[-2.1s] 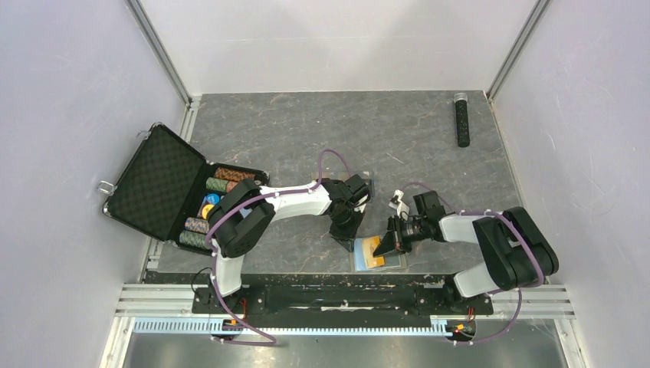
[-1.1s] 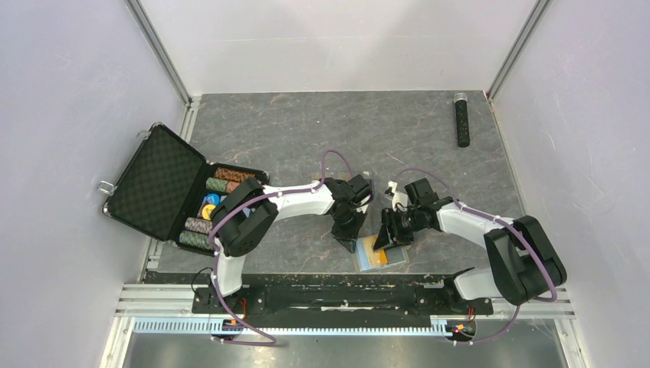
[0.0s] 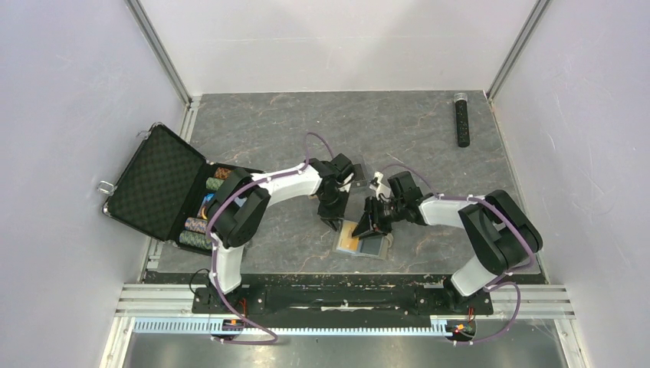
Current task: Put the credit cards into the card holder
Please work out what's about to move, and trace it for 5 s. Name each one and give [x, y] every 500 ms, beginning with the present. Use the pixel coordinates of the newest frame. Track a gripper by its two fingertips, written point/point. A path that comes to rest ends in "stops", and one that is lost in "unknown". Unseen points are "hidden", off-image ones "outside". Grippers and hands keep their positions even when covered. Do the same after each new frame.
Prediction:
grey-green card holder: [364, 240] [361, 233] [361, 233] [361, 233] [360, 234] [360, 231] [363, 230] [353, 229] [335, 231] stops
robot's left gripper: [338, 230]/[341, 230] [328, 227]/[336, 228] [341, 198]/[348, 198] [332, 205]/[341, 203] [333, 223]/[342, 219] [340, 218]/[344, 216] [351, 218]/[353, 217] [340, 216]/[340, 216] [320, 213]/[322, 213] [334, 216]/[338, 216] [339, 220]/[344, 219]
robot's right gripper: [352, 235]/[357, 237] [352, 230]/[362, 231] [356, 231]/[369, 230] [361, 229]/[372, 227] [374, 240]/[380, 238] [374, 240]/[380, 238] [370, 240]/[377, 238] [356, 223]/[362, 222] [349, 214]/[355, 214] stops

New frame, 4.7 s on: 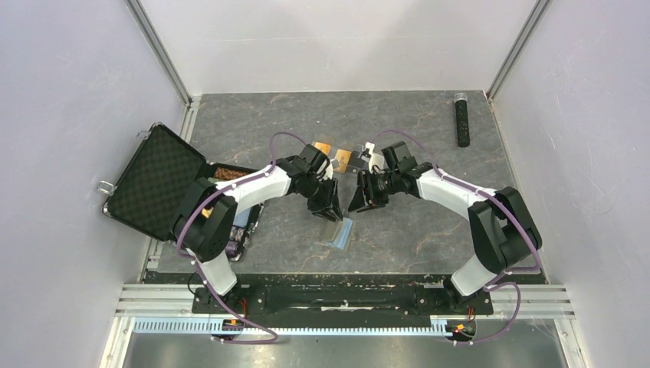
robot's left gripper: [336, 219]/[342, 218] [341, 222]/[345, 221] [342, 226]/[348, 225] [352, 226]/[355, 225] [347, 227]/[353, 226] [349, 231]/[353, 230] [352, 230]/[356, 229] [351, 232]/[354, 232] [349, 231]/[349, 231] [342, 229]/[342, 229] [340, 227]/[340, 227]

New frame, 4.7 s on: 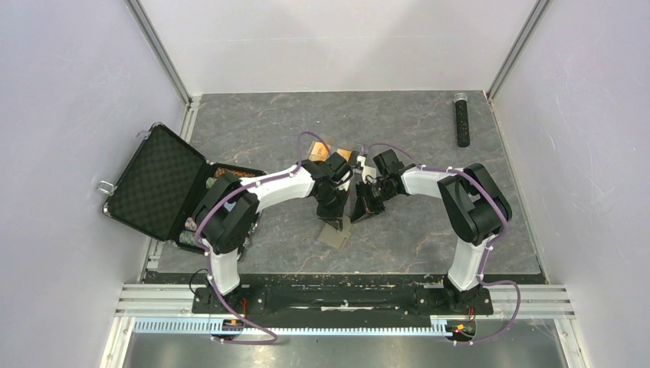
robot's right gripper: [352, 221]/[353, 221] [351, 217]/[351, 217] [344, 223]/[344, 223] [344, 222]/[344, 222] [344, 222]/[344, 222] [344, 222]/[344, 222] [344, 222]/[344, 222] [344, 222]/[344, 222] [343, 224]/[343, 224] [341, 227]/[341, 227] [341, 228]/[341, 228]

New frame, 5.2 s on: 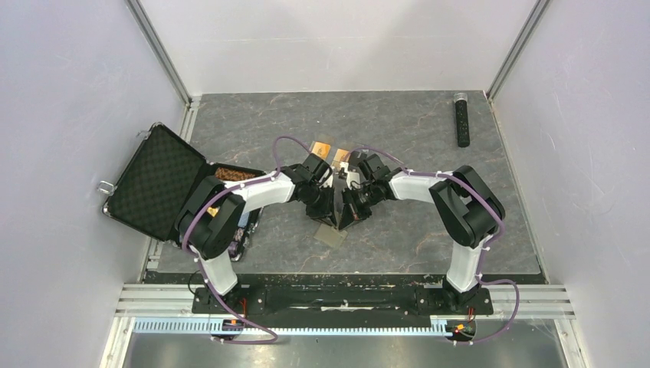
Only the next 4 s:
robot's left gripper: [334, 224]/[335, 224] [333, 225]/[334, 225] [335, 228]/[335, 228] [335, 228]/[335, 228] [333, 229]/[335, 229] [315, 208]/[337, 205] [265, 171]/[291, 167] [219, 195]/[245, 187] [223, 179]/[248, 174]
robot's right gripper: [340, 229]/[340, 229] [340, 229]/[340, 229] [340, 230]/[340, 230] [340, 230]/[340, 230] [340, 231]/[340, 231] [336, 227]/[342, 224] [389, 188]/[415, 186] [427, 192]/[456, 194] [437, 179]/[468, 182]

